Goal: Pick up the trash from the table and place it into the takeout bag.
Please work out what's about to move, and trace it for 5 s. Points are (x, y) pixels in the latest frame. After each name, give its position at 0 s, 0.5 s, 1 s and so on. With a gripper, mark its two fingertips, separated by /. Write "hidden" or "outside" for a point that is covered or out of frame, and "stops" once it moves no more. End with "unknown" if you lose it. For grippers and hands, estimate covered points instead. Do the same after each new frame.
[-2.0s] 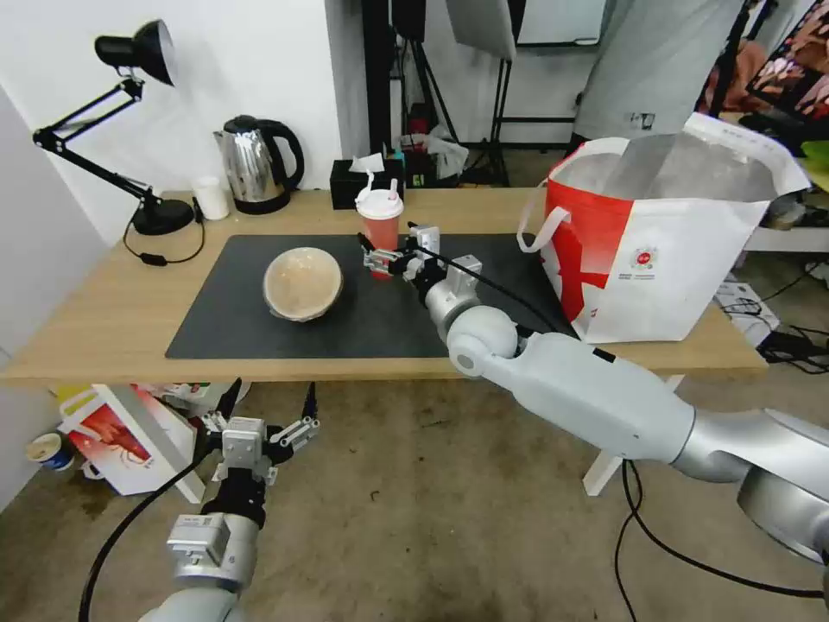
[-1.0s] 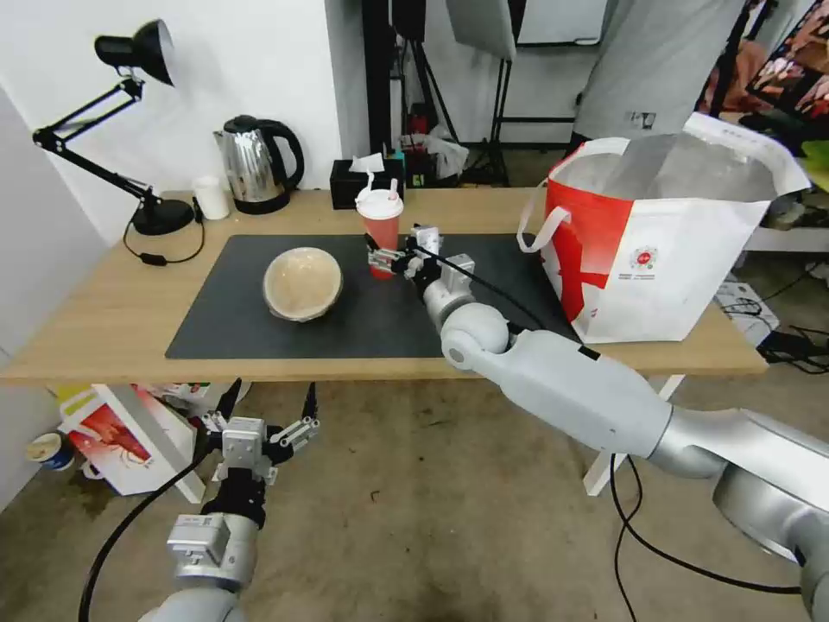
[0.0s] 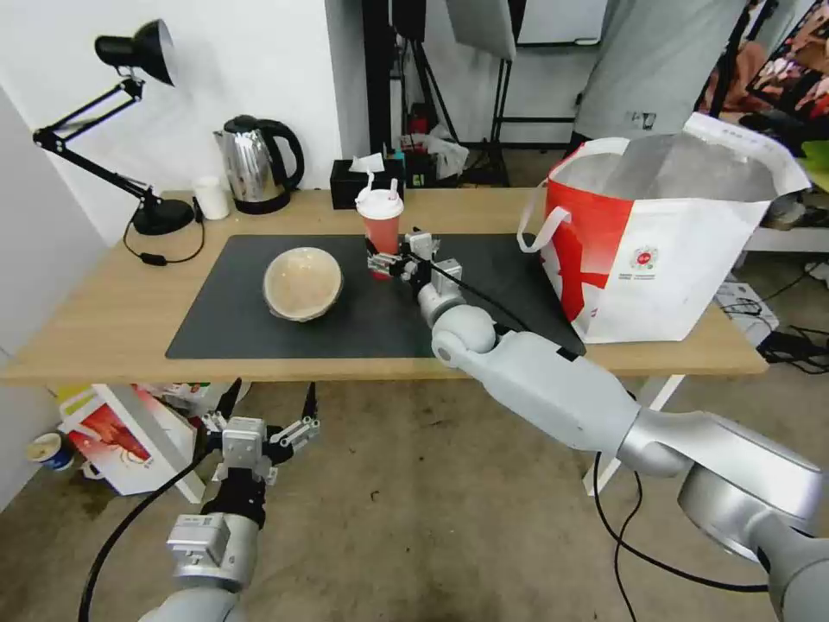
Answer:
red drink cup with white lid and straw: (381, 233) (381, 233) (381, 233) (378, 231) (377, 233) (390, 197) (416, 172) (443, 146) (488, 107) (538, 70) (573, 53)
robot's right gripper: (411, 229)/(365, 239) (408, 231)/(363, 241) (405, 225)/(359, 234) (392, 222)/(367, 227) (383, 223)/(374, 225) (399, 183)/(395, 184) (425, 183)/(421, 183) (448, 148)/(443, 149) (499, 95)/(494, 96) (556, 54)/(551, 55) (589, 41)/(585, 41)

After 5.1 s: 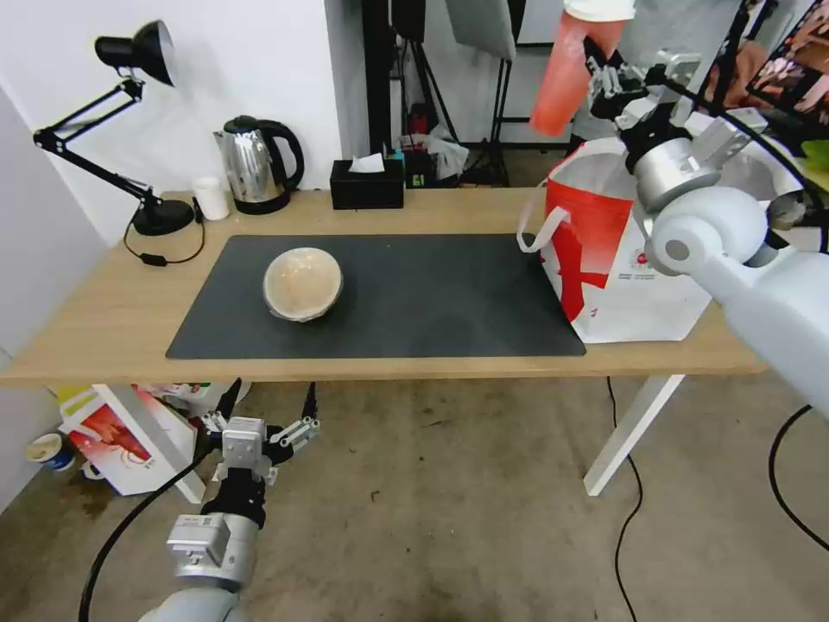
red drink cup with white lid and straw: (579, 51) (614, 57) (648, 64) (661, 73) (657, 100) (624, 172) hidden hidden hidden hidden hidden
robot's right gripper: (595, 41)/(591, 42) (628, 55)/(623, 55) (663, 55)/(659, 56) (685, 64)/(680, 65) (679, 76)/(668, 78) (712, 68)/(653, 79) (723, 69)/(646, 82) (637, 65)/(568, 69) (568, 79)/(502, 87) (501, 127)/(442, 142) (460, 157)/(404, 179)

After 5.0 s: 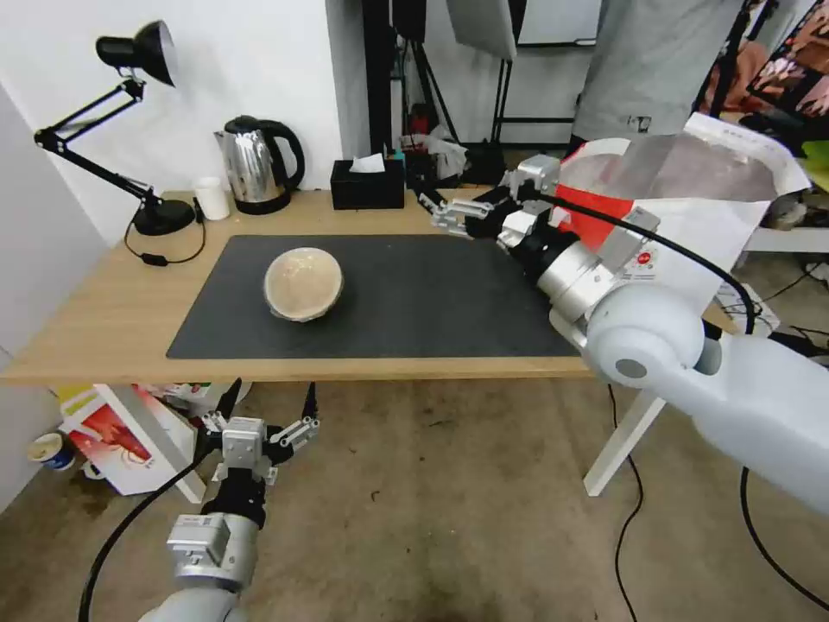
robot's right gripper: (460, 157)/(404, 179) (477, 151)/(416, 170) (512, 184)/(449, 201) (604, 221)/(530, 232) (617, 276)/(541, 282) (609, 332)/(532, 336) (594, 365)/(517, 367) (582, 373)/(506, 378) (574, 382)/(500, 389) stops

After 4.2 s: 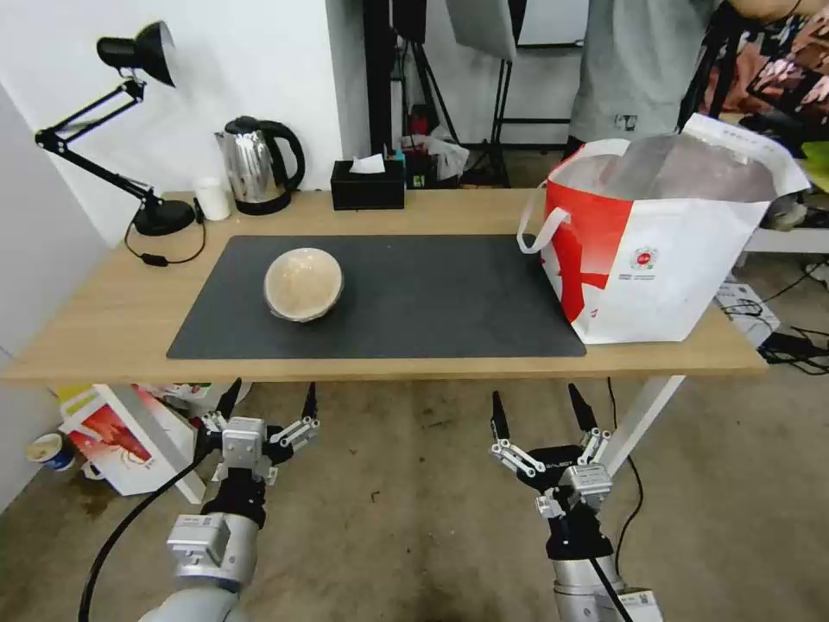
robot's left gripper: (242, 382)/(312, 386) (242, 382)/(312, 386) (242, 382)/(312, 386) (242, 382)/(312, 386) (242, 382)/(312, 386) (242, 382)/(312, 386) (227, 376)/(297, 379) (149, 368)/(226, 367) (63, 387)/(155, 378) (56, 381)/(151, 373) (78, 292)/(181, 304)

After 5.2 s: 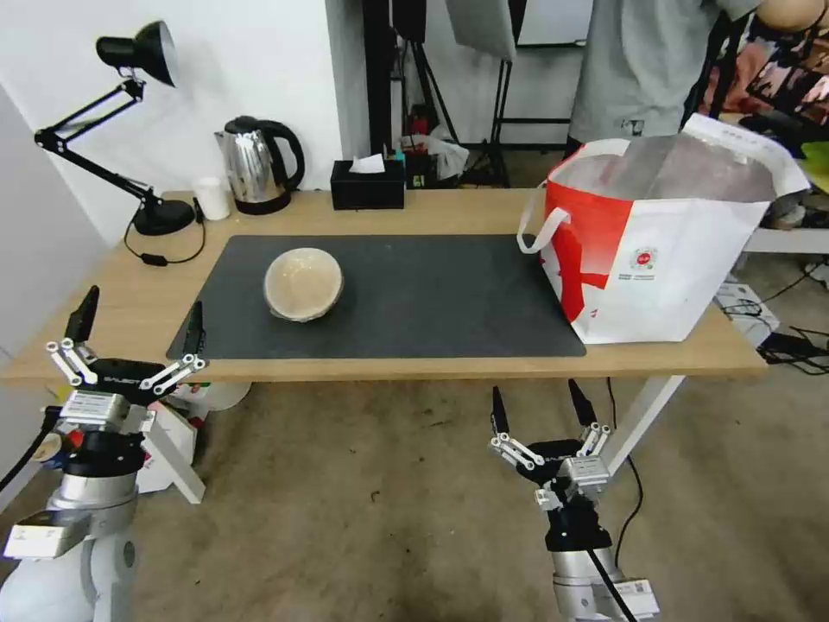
robot's left gripper: (99, 290)/(197, 305) (98, 274)/(202, 297) (113, 261)/(210, 293) (130, 248)/(217, 291) (133, 224)/(211, 283) (160, 222)/(224, 288) (196, 238)/(243, 305) (219, 248)/(253, 313) (215, 240)/(247, 305) (217, 239)/(249, 303) (225, 239)/(251, 303)

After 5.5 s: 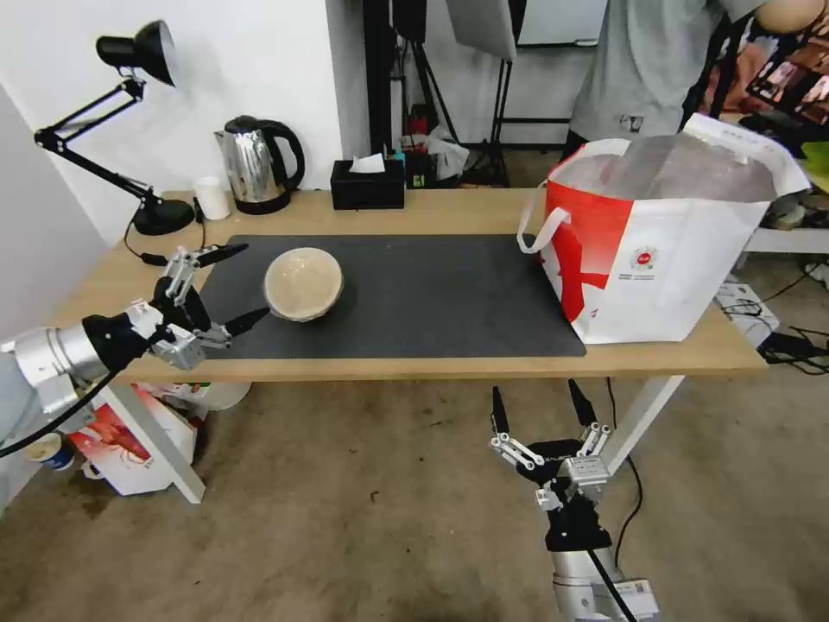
robot's left gripper: (246, 247)/(267, 309) (261, 254)/(277, 315) (267, 261)/(279, 320) (281, 266)/(289, 323) (289, 264)/(296, 320) (290, 274)/(294, 328) (290, 278)/(293, 332) (287, 273)/(290, 327) (279, 270)/(282, 323) (279, 271)/(281, 324) (288, 272)/(289, 323)

